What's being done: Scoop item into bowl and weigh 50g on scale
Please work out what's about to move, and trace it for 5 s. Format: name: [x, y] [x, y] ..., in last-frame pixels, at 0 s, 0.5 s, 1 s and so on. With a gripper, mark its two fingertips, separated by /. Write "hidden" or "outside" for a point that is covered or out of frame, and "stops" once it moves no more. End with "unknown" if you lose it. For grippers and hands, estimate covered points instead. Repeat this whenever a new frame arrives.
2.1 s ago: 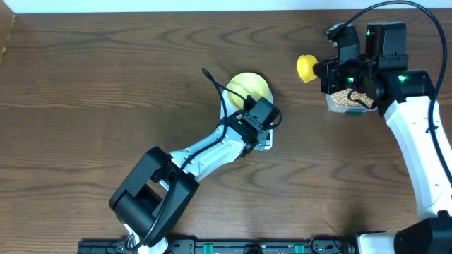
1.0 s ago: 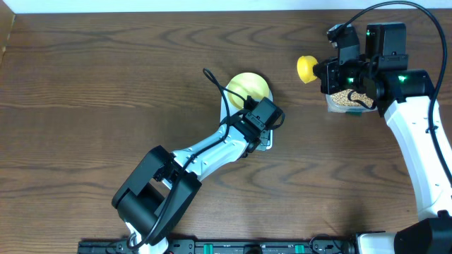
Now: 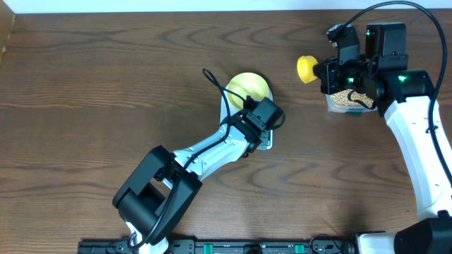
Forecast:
robot's left gripper: [250, 135]/[251, 135] [249, 135]/[250, 136] [248, 135]/[249, 136] [249, 136]/[250, 136] [254, 136]/[255, 136] [256, 132]/[257, 132] [258, 123]/[260, 123] [255, 129]/[256, 130] [252, 136]/[254, 136] stops

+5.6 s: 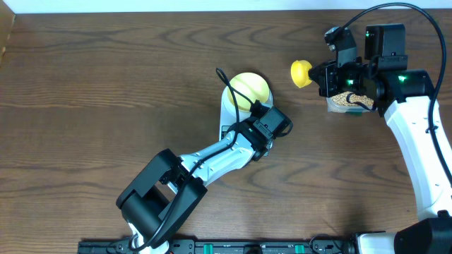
robot's left gripper: [251, 135]/[252, 135] [251, 134]/[252, 134] [251, 134]/[252, 134] [252, 135]/[253, 136] [253, 137]/[254, 137] [253, 112]/[254, 113] [208, 122]/[210, 123] [198, 123]/[199, 124] [198, 122]/[211, 133] [190, 118]/[215, 139] [183, 111]/[207, 138]

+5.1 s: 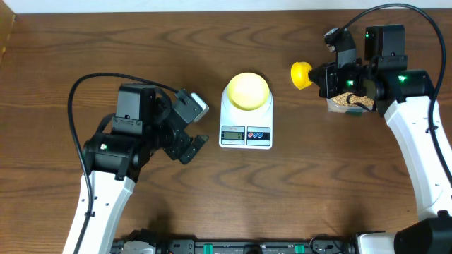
yellow scoop: [302, 75] [302, 75] [302, 75] [302, 74] [319, 55] [352, 17] [366, 31] [377, 55] [380, 61] [379, 59] [376, 75]
robot's right gripper: [310, 74]/[310, 74] [310, 74]/[310, 74] [310, 75]/[310, 75] [310, 74]/[310, 74] [310, 73]/[310, 73] [357, 12]/[357, 12] [367, 28]/[367, 28] [380, 50]/[380, 50] [382, 51]/[382, 51] [380, 52]/[380, 52] [376, 69]/[376, 69]

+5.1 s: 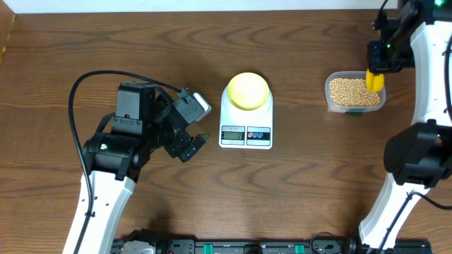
yellow scoop: [375, 79] [372, 87] [368, 89] [363, 90] [361, 91] [361, 92] [367, 92] [373, 88] [374, 84] [372, 79] [357, 71]
robot's right gripper: [375, 71]/[375, 71] [371, 79]/[371, 79] [358, 85]/[358, 85] [359, 84]/[359, 84] [354, 87]/[354, 87] [366, 88]/[366, 88] [377, 88]/[377, 88] [386, 80]/[386, 80] [389, 80]/[389, 80] [388, 76]/[388, 76] [372, 68]/[372, 68]

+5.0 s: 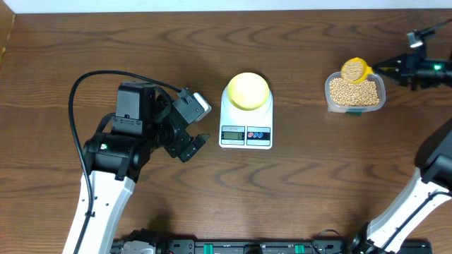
yellow scoop: [357, 71] [318, 66] [284, 74] [258, 81] [260, 83] [258, 82] [256, 82] [257, 85] [252, 86] stops
robot's right gripper: [372, 68]/[372, 68] [333, 62]/[333, 62] [295, 64]/[295, 64] [266, 74]/[266, 74] [268, 76]/[268, 76] [257, 75]/[257, 75] [258, 76]/[258, 76] [260, 78]/[260, 78] [255, 80]/[255, 80] stops

